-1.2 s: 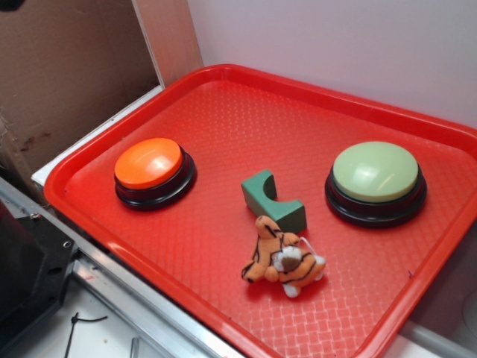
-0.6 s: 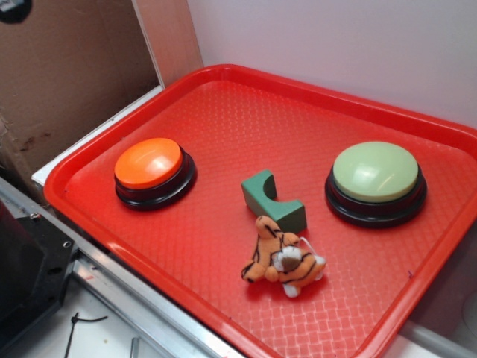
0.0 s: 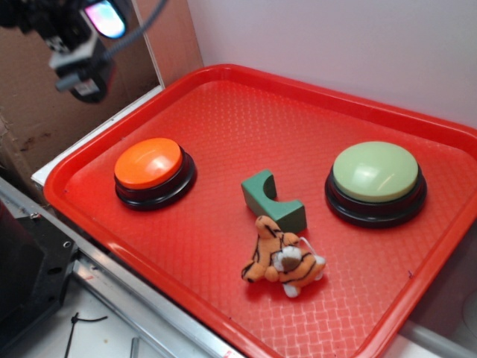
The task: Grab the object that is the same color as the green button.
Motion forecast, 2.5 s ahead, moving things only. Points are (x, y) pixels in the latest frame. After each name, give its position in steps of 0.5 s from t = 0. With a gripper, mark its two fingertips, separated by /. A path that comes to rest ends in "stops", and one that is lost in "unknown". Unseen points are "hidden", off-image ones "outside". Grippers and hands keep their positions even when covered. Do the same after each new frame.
green arch block: (274, 202) (274, 202) (274, 202) (274, 202) (268, 193) (262, 184)
robot's right gripper: (128, 32)/(115, 80) (228, 93)/(186, 140) (286, 169)/(226, 205) (303, 202)/(246, 236) (299, 210)/(265, 233) (260, 194)/(241, 211)

